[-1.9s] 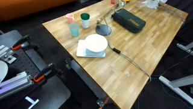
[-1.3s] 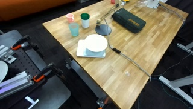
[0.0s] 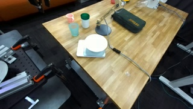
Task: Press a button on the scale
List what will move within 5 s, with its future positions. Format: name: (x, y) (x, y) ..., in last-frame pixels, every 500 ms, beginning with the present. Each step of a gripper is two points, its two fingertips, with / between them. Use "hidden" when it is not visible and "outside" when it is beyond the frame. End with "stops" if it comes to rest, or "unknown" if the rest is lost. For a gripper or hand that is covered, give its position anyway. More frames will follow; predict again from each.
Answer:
gripper: (43, 11)/(48, 5) (44, 10)/(47, 6) (49, 14)/(50, 14) (55, 29)/(55, 29) (58, 34)/(59, 34) (58, 35)/(59, 35) (66, 43)/(66, 43) (75, 48)/(75, 48) (75, 48)/(75, 48) (76, 49)/(76, 49) (79, 52)/(79, 52)

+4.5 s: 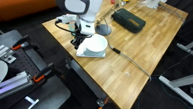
white bowl: (96, 43) (98, 43) (103, 42) stops
gripper: (76, 48)/(76, 48) (79, 52)/(79, 52) (81, 52)/(81, 52) (81, 52)/(81, 52) (80, 52)/(80, 52) (79, 52)/(79, 52) (79, 52)/(79, 52) (79, 52)/(79, 52) (79, 52)/(79, 52) (76, 50)/(76, 50) (70, 44)/(70, 43)

